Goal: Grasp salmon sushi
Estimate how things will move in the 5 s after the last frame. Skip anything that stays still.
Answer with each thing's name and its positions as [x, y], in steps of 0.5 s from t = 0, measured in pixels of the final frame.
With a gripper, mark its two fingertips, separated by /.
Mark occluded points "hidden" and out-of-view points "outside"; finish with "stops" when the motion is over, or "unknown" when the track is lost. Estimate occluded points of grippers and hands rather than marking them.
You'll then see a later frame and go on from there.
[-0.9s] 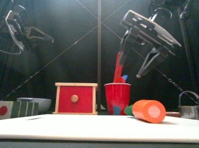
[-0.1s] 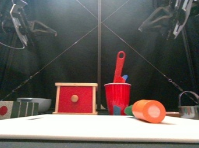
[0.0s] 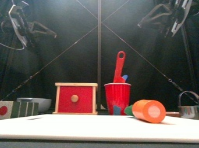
left gripper: [55, 37]/[56, 36] [55, 40]/[55, 39] [55, 40]/[55, 40] [54, 41]/[55, 41] [54, 42]/[55, 41] [54, 42]/[55, 41] [54, 42]/[55, 41] [54, 41]/[55, 41] [54, 42]/[55, 41] [53, 45]/[54, 45] [55, 39]/[56, 38]
right gripper: [139, 25]/[140, 27] [137, 26]/[138, 27] [137, 26]/[138, 27] [137, 28]/[139, 29] [137, 28]/[139, 30] [137, 28]/[139, 30] [137, 28]/[139, 30] [137, 28]/[139, 30] [137, 28]/[138, 30] [136, 39]/[137, 40] [132, 39]/[133, 40]

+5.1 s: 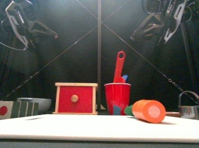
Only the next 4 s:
left gripper: [56, 37]/[57, 36] [62, 41]/[63, 40] [62, 60]/[63, 59] [50, 71]/[52, 70] [41, 73]/[43, 73] [35, 82]/[34, 82] [21, 83]/[19, 83] [16, 81]/[0, 76] [4, 84]/[0, 78]
right gripper: [131, 38]/[132, 39] [131, 38]/[132, 39] [134, 39]/[135, 40] [137, 44]/[138, 45] [139, 47]/[141, 49] [141, 52]/[143, 53] [142, 55]/[145, 56] [142, 55]/[145, 57] [145, 59]/[147, 61]

